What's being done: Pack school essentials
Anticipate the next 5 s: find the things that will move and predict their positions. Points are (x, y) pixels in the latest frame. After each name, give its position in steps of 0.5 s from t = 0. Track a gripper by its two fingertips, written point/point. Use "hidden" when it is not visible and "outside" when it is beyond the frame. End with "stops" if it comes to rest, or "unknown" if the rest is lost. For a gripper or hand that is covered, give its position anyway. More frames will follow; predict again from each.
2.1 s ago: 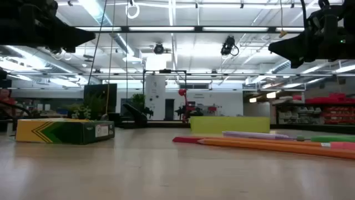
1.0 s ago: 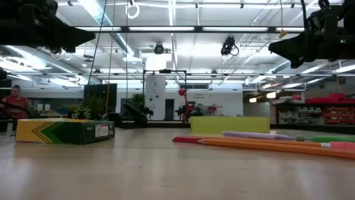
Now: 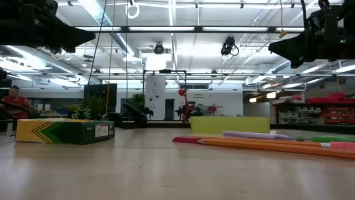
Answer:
robot's left gripper: (95, 38)/(94, 37) (95, 38)/(94, 37) (95, 38)/(94, 37) (95, 38)/(94, 37) (95, 38)/(94, 37) (95, 38)/(94, 37) (94, 49)/(93, 48) (88, 71)/(87, 71) (91, 66)/(91, 65) (95, 69)/(95, 69) (96, 64)/(96, 64)
robot's right gripper: (268, 48)/(267, 50) (268, 48)/(267, 50) (268, 48)/(267, 50) (268, 48)/(267, 50) (268, 48)/(267, 50) (268, 48)/(267, 50) (269, 55)/(268, 57) (270, 50)/(269, 53) (264, 54)/(264, 57) (255, 59)/(254, 62) (242, 45)/(242, 48)

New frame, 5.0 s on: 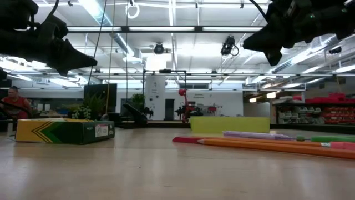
robot's right gripper: (242, 45)/(242, 48) (242, 52)/(241, 56) (244, 57)/(244, 62) (246, 63)/(246, 73) (232, 49)/(232, 59) (224, 33)/(224, 44) (222, 48)/(223, 59) (230, 59)/(231, 68) (232, 71)/(233, 80) (243, 86)/(243, 93) (249, 96)/(248, 102)

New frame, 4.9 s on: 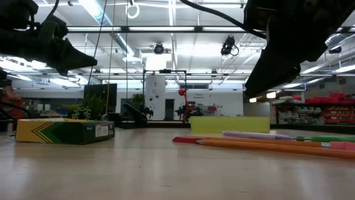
orange pencil with pink eraser cap: (274, 142) (274, 142) (274, 142) (272, 142) (270, 142) (268, 139) (263, 114) (247, 98) (241, 98) (235, 102) (232, 106)
robot's right gripper: (248, 90)/(247, 97) (245, 123)/(245, 124) (236, 138)/(237, 136) (223, 143)/(225, 142) (223, 144)/(224, 143) (226, 138)/(227, 138) (224, 112)/(225, 112) (219, 99)/(219, 99) (216, 101)/(216, 101) (217, 106)/(216, 105) (219, 109)/(218, 108)

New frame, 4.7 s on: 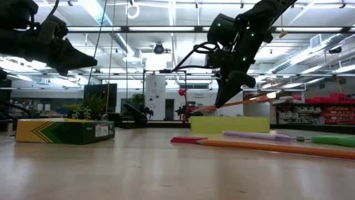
orange pencil with pink eraser cap: (233, 104) (231, 107) (230, 111) (229, 114) hidden hidden hidden hidden hidden hidden hidden
robot's right gripper: (217, 107)/(217, 107) (217, 110)/(217, 109) (216, 115)/(216, 114) (214, 114)/(214, 113) (214, 113)/(214, 112) (215, 120)/(215, 119) (217, 120)/(216, 120) (218, 121)/(217, 119) (211, 115)/(212, 114) (205, 107)/(207, 107) (199, 92)/(203, 91)

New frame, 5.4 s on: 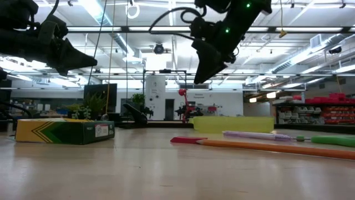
light purple pen: (258, 136) (258, 136) (258, 136) (258, 136) (258, 136) (259, 135) (260, 133) (262, 131) (258, 120) (252, 108) (247, 104)
robot's right gripper: (196, 83)/(201, 83) (203, 78)/(209, 78) (221, 100)/(229, 102) (222, 117)/(230, 117) (225, 131)/(234, 129) (226, 134)/(234, 132) (228, 139)/(232, 138) (228, 135)/(232, 134) (223, 116)/(226, 116) (221, 105)/(224, 105) (220, 110)/(222, 109)

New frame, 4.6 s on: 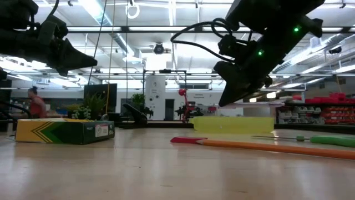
light purple pen: (251, 105) (246, 103) (242, 101) (235, 104) (227, 113) (227, 114) (231, 115) hidden hidden hidden hidden
robot's right gripper: (221, 106)/(224, 105) (219, 109)/(221, 108) (219, 104)/(220, 104) (213, 107)/(214, 106) (208, 117)/(208, 116) (209, 118)/(209, 117) (214, 120)/(214, 119) (216, 122)/(216, 121) (214, 122)/(214, 120) (210, 119)/(210, 117) (194, 105)/(195, 105)

